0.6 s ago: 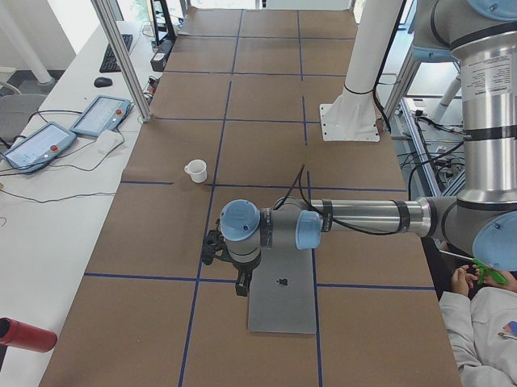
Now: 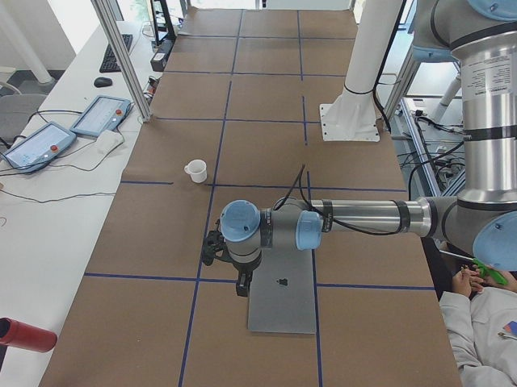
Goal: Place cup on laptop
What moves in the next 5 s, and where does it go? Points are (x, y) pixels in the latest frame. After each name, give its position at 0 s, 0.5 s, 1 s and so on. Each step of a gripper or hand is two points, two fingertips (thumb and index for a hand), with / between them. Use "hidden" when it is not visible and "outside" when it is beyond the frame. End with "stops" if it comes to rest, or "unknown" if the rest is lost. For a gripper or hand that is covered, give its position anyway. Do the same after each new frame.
white cup: (196, 171) (196, 171) (196, 171) (196, 171) (196, 171) (197, 171) (199, 170) (202, 169) (194, 164) (212, 189) (237, 221)
robot gripper: (242, 296)/(242, 290) (213, 255)/(215, 251) (184, 215)/(187, 212) (170, 188)/(174, 186) (173, 178)/(177, 176) (177, 170)/(180, 168) (183, 171)/(186, 168) (189, 171)/(191, 168) (181, 166)/(183, 163) (198, 192)/(200, 188) (220, 225)/(223, 221)
hand on the left: (465, 268)/(479, 273) (462, 268)/(474, 272) (459, 269)/(469, 271) stops

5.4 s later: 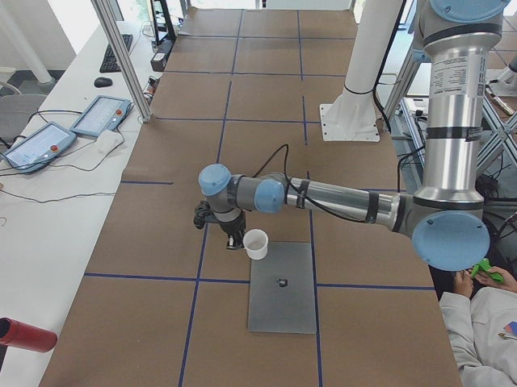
white cup: (255, 244) (264, 257) (272, 269) (280, 279) stops
robot gripper: (237, 248)/(239, 244) (245, 263)/(247, 259) (254, 278)/(255, 273) (261, 290)/(262, 285) (262, 289)/(263, 284) (262, 290)/(263, 285) (257, 299)/(258, 294) (251, 308)/(252, 302) (249, 309)/(250, 302) (248, 305)/(249, 299) (247, 302)/(248, 296)
hand on the right: (487, 269)/(474, 275) (486, 270)/(475, 276) (484, 271)/(475, 277) (483, 272)/(476, 278) (483, 272)/(474, 275) (482, 272)/(472, 273) (481, 267)/(470, 273) (480, 263)/(468, 272) stops

